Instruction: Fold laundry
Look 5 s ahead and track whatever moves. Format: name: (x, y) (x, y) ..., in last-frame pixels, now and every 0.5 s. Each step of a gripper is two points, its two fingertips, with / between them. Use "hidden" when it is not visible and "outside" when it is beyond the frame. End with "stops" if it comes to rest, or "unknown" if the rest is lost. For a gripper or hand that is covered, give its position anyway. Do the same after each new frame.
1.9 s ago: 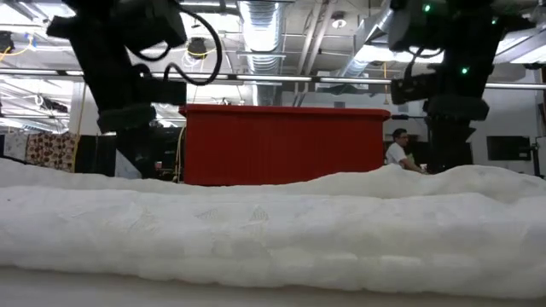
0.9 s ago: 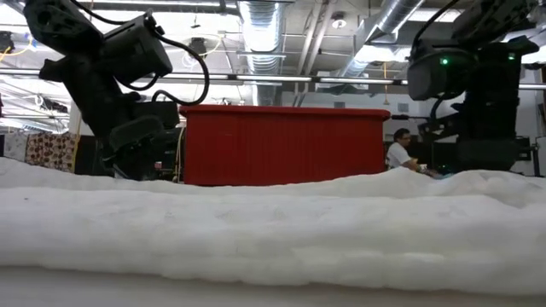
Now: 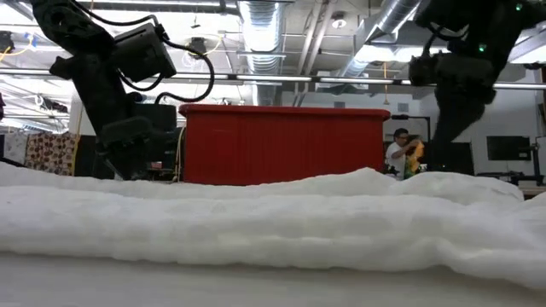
robot's left gripper: (147, 199)/(147, 198) (142, 181)/(144, 184) (250, 99)/(254, 90) (340, 128)/(348, 118) (363, 150)/(375, 139) (365, 153)/(378, 144) (365, 170)/(379, 161) (369, 185)/(383, 175) (382, 175)/(382, 175) stops
robot's right gripper: (435, 147)/(436, 149) (439, 142)/(439, 147) (450, 138)/(448, 144) (478, 139)/(475, 144) (485, 132)/(483, 138) (484, 131)/(483, 137) (484, 131)/(482, 137) (482, 130)/(481, 136) (500, 139)/(499, 143) (502, 163)/(509, 174) (520, 181)/(519, 189)

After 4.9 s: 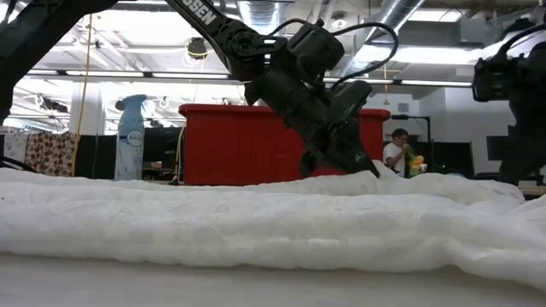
robot's left gripper: (379, 176)/(380, 175) (376, 175)/(376, 175) (376, 175)/(376, 175) (375, 176)/(375, 175) (374, 176)/(374, 176) (374, 176)/(374, 176) (374, 176)/(374, 176) (372, 155)/(372, 155) (362, 158)/(362, 158) (352, 164)/(352, 164) (344, 170)/(344, 170)
robot's right gripper: (511, 172)/(511, 183) outside/(540, 215) outside/(544, 192) (527, 184)/(517, 190) (522, 195)/(515, 198) (503, 175)/(503, 175) (461, 161)/(461, 161) (451, 162)/(451, 162) (431, 160)/(431, 160) (419, 160)/(419, 160) (424, 182)/(424, 182)

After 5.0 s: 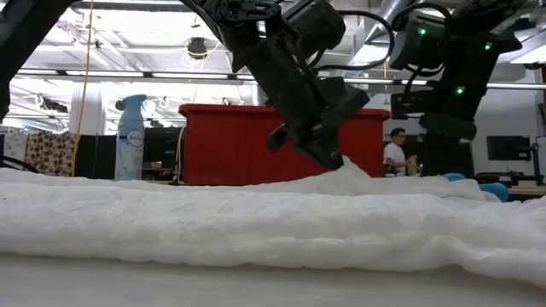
robot's left gripper: (344, 170)/(344, 170) (349, 172)/(349, 172) (340, 178)/(340, 178) (330, 182)/(340, 181) (312, 175)/(329, 173) (340, 158)/(358, 150) (333, 160)/(352, 159) (322, 181)/(341, 181) stops
robot's right gripper: (424, 182)/(424, 182) (422, 180)/(422, 180) (422, 181)/(422, 180) (424, 182)/(424, 181) (425, 182)/(425, 181) (426, 182)/(426, 181) (426, 182)/(426, 181) (426, 182)/(427, 181) (424, 175)/(424, 174) (429, 172)/(430, 171) (391, 142)/(391, 148)

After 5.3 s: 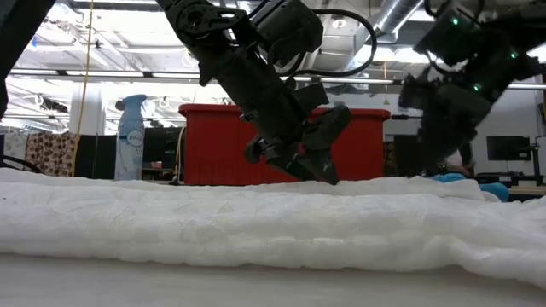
robot's left gripper: (319, 182)/(338, 181) (319, 182)/(338, 182) (306, 185)/(324, 186) (357, 167)/(374, 161) (346, 195)/(351, 194) (358, 178)/(361, 178) (329, 179)/(340, 180) (317, 176)/(329, 178) (281, 49)/(280, 34) outside outside
robot's right gripper: (408, 172)/(408, 175) (426, 195)/(426, 196) (423, 194)/(423, 195) (423, 193)/(423, 195) (423, 194)/(423, 195) (428, 197)/(428, 198) (427, 194)/(426, 197) (398, 154)/(398, 160) (435, 73)/(419, 94) (431, 27)/(411, 49) outside/(441, 37)

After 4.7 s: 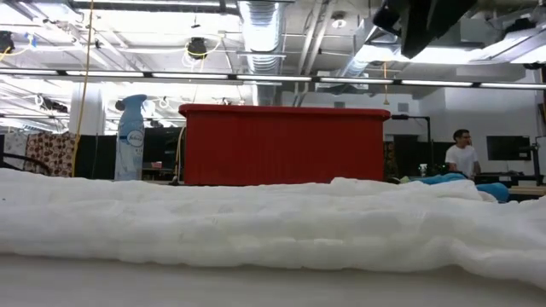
robot's right gripper: (441, 26)/(413, 51) outside/(472, 52) outside/(497, 36) (535, 78)/(457, 112) outside/(465, 127) outside/(490, 188) outside/(495, 190) outside/(506, 198) outside outside outside

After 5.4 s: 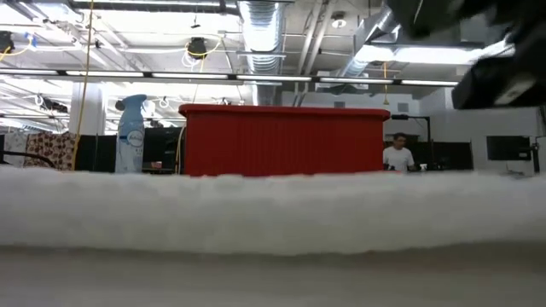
white cloth: (273, 212) (288, 188) (280, 163) (278, 163) (280, 169) (280, 171) (280, 176) (282, 181) (282, 181) (283, 182) (288, 184)
robot's left gripper: outside outside outside outside (34, 116)/(34, 116) (62, 133)/(62, 133) (87, 136)/(87, 136) (73, 158)/(73, 158) (79, 157)/(79, 157) (90, 156)/(90, 156) (76, 166)/(71, 173)
robot's right gripper: outside outside (496, 88)/(495, 89) (437, 98)/(436, 98) (399, 109)/(398, 109) (376, 118)/(375, 119) (371, 129)/(371, 129) (369, 147)/(368, 147) (363, 148)/(361, 149) (349, 153)/(347, 154) (345, 155)/(344, 156)

